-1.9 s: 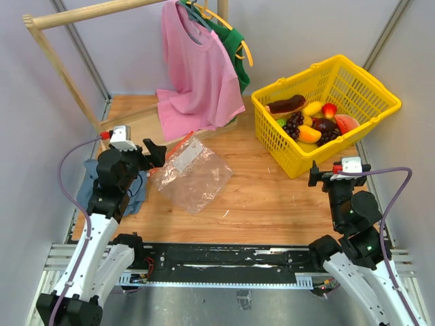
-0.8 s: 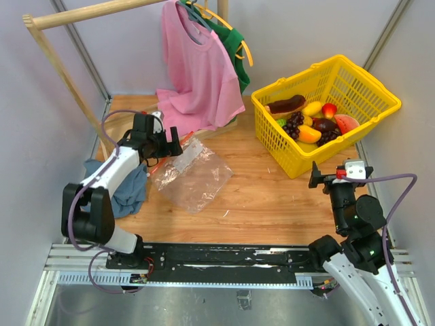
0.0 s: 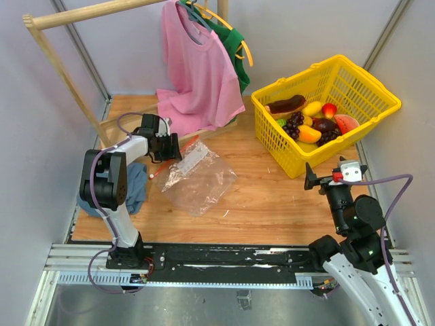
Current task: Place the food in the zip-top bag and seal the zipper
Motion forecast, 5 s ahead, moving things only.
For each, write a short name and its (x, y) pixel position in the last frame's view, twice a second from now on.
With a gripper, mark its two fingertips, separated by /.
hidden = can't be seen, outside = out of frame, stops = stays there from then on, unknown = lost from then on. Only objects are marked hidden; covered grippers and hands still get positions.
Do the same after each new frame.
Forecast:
clear zip-top bag with orange zipper: (194, 176) (200, 182) (200, 182) (200, 182) (201, 182) (206, 185) (207, 186) (204, 174) (205, 171) (207, 176) (206, 179)
robot's left gripper: (171, 160)/(181, 158) (179, 163)/(187, 162) (162, 179)/(181, 173) (158, 194)/(175, 184) (162, 187)/(174, 181) (173, 178)/(173, 178) (176, 167)/(176, 167) (179, 139)/(179, 139) (191, 142)/(191, 142) (195, 146)/(195, 146) (195, 147)/(195, 147)
robot's right gripper: (307, 162)/(338, 155) (296, 163)/(325, 154) (291, 165)/(319, 154) (290, 166)/(317, 154) (290, 166)/(317, 154) (288, 165)/(315, 154) (276, 155)/(302, 143) (256, 147)/(276, 132) (241, 149)/(255, 133) (227, 162)/(236, 149) (226, 167)/(234, 155)

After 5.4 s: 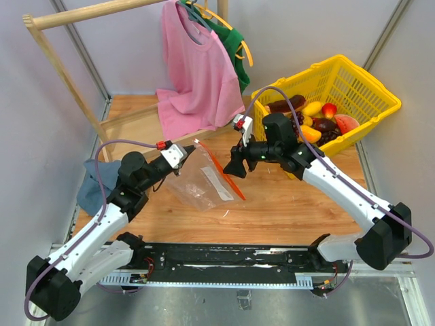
clear zip-top bag with orange zipper: (203, 179) (203, 179) (204, 179) (212, 164) (225, 144) (225, 151) (219, 158) (214, 160) (209, 160) (205, 163) (209, 165)
robot's left gripper: (195, 147)/(195, 147) (195, 147)/(195, 147) (196, 147)/(196, 147) (186, 136)/(199, 147) (192, 138)/(206, 140) (204, 161)/(215, 155) (202, 164)/(209, 159) (206, 169)/(211, 166) (204, 163)/(204, 163) (191, 171)/(191, 171) (192, 171)/(192, 171)
robot's right gripper: (223, 171)/(230, 158) (225, 171)/(230, 162) (221, 172)/(224, 166) (227, 163)/(227, 163) (238, 146)/(238, 146) (221, 160)/(221, 160) (215, 164)/(215, 164) (213, 164)/(213, 164) (220, 158)/(220, 158) (227, 158)/(227, 158) (239, 161)/(239, 161)

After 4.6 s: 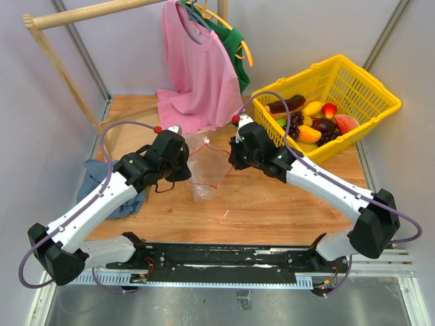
bunch of dark red grapes: (294, 126) (294, 126) (294, 126) (294, 126) (294, 126) (293, 127) (295, 126) (300, 120) (299, 112) (296, 119) (293, 128)
robot's left gripper: (190, 173)/(190, 173) (193, 168)/(193, 168) (198, 163)/(198, 163) (200, 162)/(200, 162) (200, 162)/(200, 162) (201, 162)/(201, 162) (201, 162)/(201, 162) (202, 163)/(202, 163) stops
robot's right gripper: (230, 159)/(231, 159) (241, 160)/(241, 159) (239, 150)/(254, 143) (287, 115)/(307, 114) (281, 126)/(299, 130) (286, 132)/(291, 134) (292, 128)/(294, 128) (307, 114)/(310, 115) (304, 107)/(306, 107) (303, 104)/(305, 104) (294, 130)/(296, 130)

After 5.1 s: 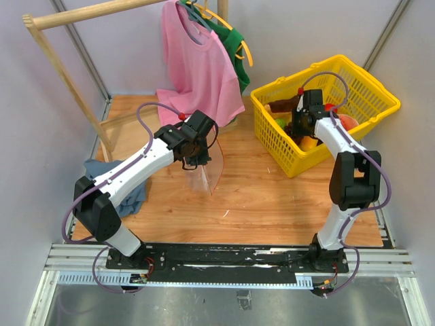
clear zip-top bag with orange zipper: (205, 165) (205, 165) (205, 166) (205, 166) (206, 166) (208, 166) (211, 167) (213, 169) (206, 173) (201, 175) (198, 183)
bunch of dark red grapes: (293, 130) (294, 133) (296, 134) (295, 134) (294, 129) (293, 117) (257, 120) (229, 142) (226, 158) (223, 161) (221, 168)
robot's left gripper: (204, 163)/(204, 163) (205, 163)/(205, 163) (205, 164)/(205, 164) (205, 163)/(205, 163) (206, 163)/(206, 163) (209, 163)/(209, 163) (213, 161)/(213, 161) (218, 163)/(218, 163) (215, 164)/(215, 164) (214, 163)/(214, 163) (213, 168)/(213, 168)
robot's right gripper: (292, 133)/(297, 133) (283, 138)/(300, 141) (280, 145)/(297, 147) (279, 152)/(284, 152) (289, 131)/(291, 131) (296, 106)/(298, 106) (250, 114)/(251, 114) (224, 136)/(225, 135) (222, 153)/(223, 152) (216, 162)/(217, 161) (211, 173)/(212, 170)

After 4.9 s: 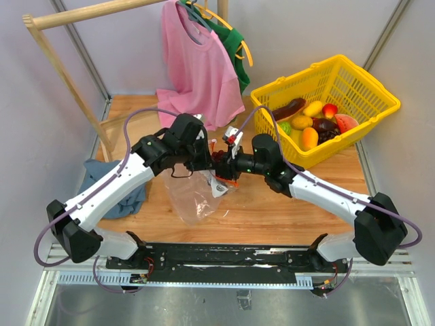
clear zip-top bag with orange zipper: (197, 184) (200, 181) (204, 179) (205, 179) (205, 179) (210, 180) (220, 172) (226, 168) (224, 167) stops
bunch of dark red grapes: (221, 165) (220, 178) (218, 190) (220, 189) (222, 188) (222, 185) (222, 183) (221, 181) (218, 180) stops
robot's left gripper: (215, 166)/(215, 166) (214, 171)/(214, 171) (215, 170)/(215, 170) (215, 170)/(215, 170) (216, 170)/(216, 170) (216, 170)/(216, 170) (211, 165)/(211, 165) (206, 163)/(206, 163) (205, 155)/(205, 155) stops
robot's right gripper: (211, 170)/(213, 167) (213, 185)/(215, 178) (226, 171)/(235, 155) (234, 187)/(246, 177) (228, 184)/(236, 178) (235, 177)/(236, 177) (244, 148)/(244, 147) (252, 150)/(256, 147) (259, 131)/(276, 121) (286, 119)/(306, 114) (275, 128)/(294, 125)

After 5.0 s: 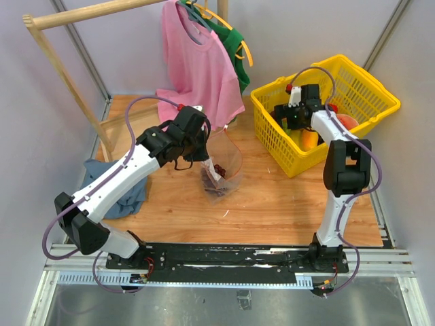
bumpy green fruit: (285, 127) (283, 125) (290, 122) (309, 109) (280, 117) (236, 140) (223, 153) (225, 164) (226, 169) (227, 171) (229, 174)
robot's left gripper: (207, 156)/(207, 156) (208, 156)/(208, 156) (208, 156)/(208, 156) (208, 157)/(208, 157) (209, 157)/(209, 157) (211, 157)/(211, 157) (211, 160)/(211, 160) stops
robot's right gripper: (275, 129)/(294, 126) (272, 131)/(287, 129) (280, 124)/(297, 122) (301, 105)/(323, 103) (268, 121)/(288, 113) (227, 147)/(239, 135) (216, 155)/(229, 146) (215, 151)/(230, 145) (215, 150)/(233, 141) (236, 157)/(249, 153) (235, 156)/(235, 156)

